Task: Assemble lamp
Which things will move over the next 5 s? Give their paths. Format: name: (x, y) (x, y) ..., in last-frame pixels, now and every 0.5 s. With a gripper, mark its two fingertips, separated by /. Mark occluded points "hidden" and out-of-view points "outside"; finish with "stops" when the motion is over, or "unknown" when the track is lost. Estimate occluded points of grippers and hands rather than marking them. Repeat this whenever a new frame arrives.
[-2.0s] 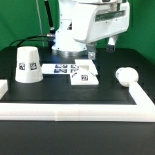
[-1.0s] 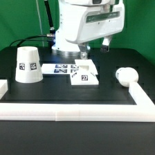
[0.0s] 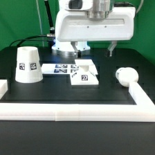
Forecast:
white lamp base: (84, 73) (84, 73) (84, 73) (84, 73) (84, 73) (85, 73) (85, 74) (90, 78) (99, 84) (107, 91) (115, 96)
gripper: (80, 57)/(105, 56) (76, 58)/(100, 57) (76, 60)/(99, 59) (73, 62)/(95, 61) (72, 66)/(94, 65) (75, 66)/(92, 66) (75, 66)/(92, 66) (81, 70)/(98, 69) (90, 77)/(109, 76) (97, 84)/(117, 82) (105, 88)/(126, 86)

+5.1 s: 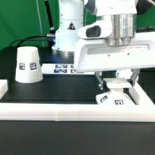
white lamp base: (117, 96) (121, 98) (122, 98) stops
gripper: (106, 89)/(128, 87) (111, 91)/(133, 89) (110, 90)/(135, 88) (108, 78)/(134, 75) (110, 63)/(133, 60) (121, 62)/(144, 60) (120, 63)/(143, 60) (121, 65)/(143, 62) (120, 67)/(142, 64) (119, 71)/(141, 68) (117, 74)/(138, 71)

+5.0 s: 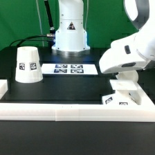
white lamp bulb: (127, 77) (127, 77) (125, 76) (123, 69) (122, 62) (120, 55) (117, 58) (112, 55) (106, 51) (105, 51) (117, 48)
gripper: (117, 74)/(138, 71) (115, 80)/(136, 77) (114, 81)/(134, 78) (115, 81)/(133, 78) (113, 75)/(131, 71) (109, 61)/(128, 56) (109, 66)/(129, 62) (101, 62)/(120, 57) (97, 52)/(118, 49) (93, 51)/(114, 50) (105, 46)/(127, 45)

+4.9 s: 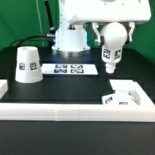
white lamp base: (123, 98) (123, 98) (123, 98) (123, 98) (122, 98) (122, 98) (121, 97) (121, 97) (121, 97) (120, 98) (119, 98)
white lamp bulb: (113, 45) (124, 54) (124, 55) (124, 55) (125, 56) (126, 60) (125, 65) (125, 67) (124, 66) (122, 66) (122, 66)
gripper: (103, 45)/(124, 44) (113, 53)/(134, 51) (117, 52)/(137, 52) (113, 54)/(133, 54) (116, 52)/(135, 52) (117, 57)/(137, 57) (116, 63)/(135, 62) (116, 63)/(135, 63) (112, 63)/(135, 63) (111, 55)/(135, 55) (106, 53)/(131, 53)

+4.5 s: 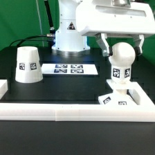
white lamp base: (120, 98) (119, 98) (119, 98) (118, 98) (118, 98) (118, 98) (120, 97) (124, 98) (123, 99) stops
white lamp bulb: (122, 66) (122, 66) (122, 66) (122, 66) (121, 67) (120, 67) (122, 67) (125, 67) (125, 68) (127, 69) (127, 69)
gripper: (111, 55)/(135, 55) (106, 53)/(131, 53) (110, 57)/(134, 55) (115, 62)/(138, 57) (110, 65)/(134, 59) (113, 64)/(133, 60) (114, 64)/(138, 61) (111, 63)/(138, 62) (111, 62)/(135, 64) (111, 62)/(137, 65) (110, 64)/(141, 64)

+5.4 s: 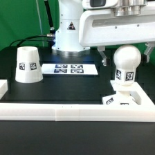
gripper: (110, 65)/(141, 62) (117, 66)/(141, 61) (121, 66)/(137, 61) (122, 67)/(132, 61) (121, 67)/(131, 62) (116, 67)/(134, 63) (113, 66)/(137, 63) (111, 65)/(138, 65) (113, 64)/(138, 66) (120, 63)/(139, 67) (121, 63)/(139, 67)

